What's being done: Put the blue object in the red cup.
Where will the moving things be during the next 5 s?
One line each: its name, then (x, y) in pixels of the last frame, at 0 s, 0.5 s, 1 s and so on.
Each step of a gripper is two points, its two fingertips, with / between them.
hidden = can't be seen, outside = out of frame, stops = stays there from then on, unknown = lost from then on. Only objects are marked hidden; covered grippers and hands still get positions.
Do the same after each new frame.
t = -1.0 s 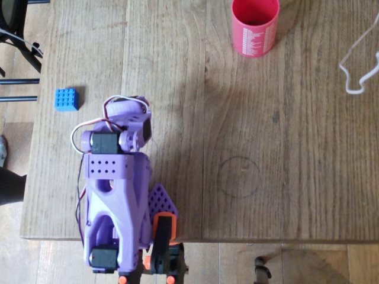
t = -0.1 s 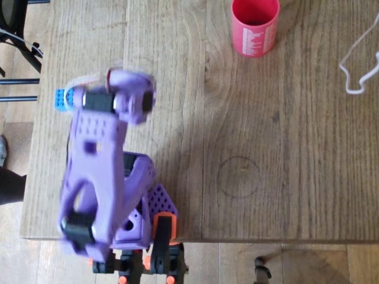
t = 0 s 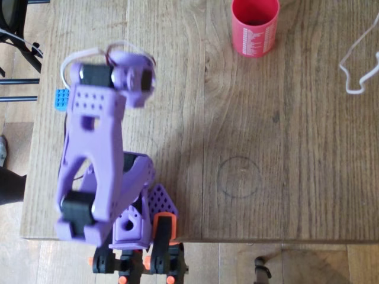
blue toy brick: (66, 99) (66, 99) (66, 99) hidden (66, 99) (67, 95) (71, 75) (75, 56) (78, 40) hidden hidden
purple robot gripper: (141, 95)/(142, 89) (98, 71)/(97, 64) (52, 87)/(51, 76) (53, 90)/(52, 64) (59, 102)/(55, 51) (62, 102)/(62, 39) (67, 84)/(67, 35) (72, 65)/(73, 31) (76, 51)/(77, 27) outside outside

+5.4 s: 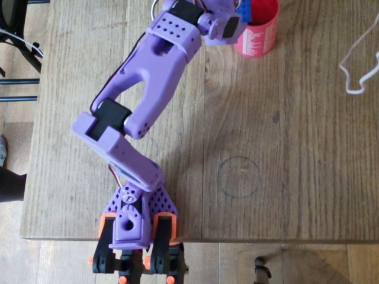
purple robot gripper: (239, 20)/(246, 0) (249, 16)/(252, 0) (259, 12)/(257, 0) (265, 9)/(260, 0) (265, 7)/(259, 0) outside (105, 58)/(104, 51) (122, 93)/(122, 86) (133, 106)/(134, 100) (141, 108)/(142, 102) (141, 108)/(142, 102)

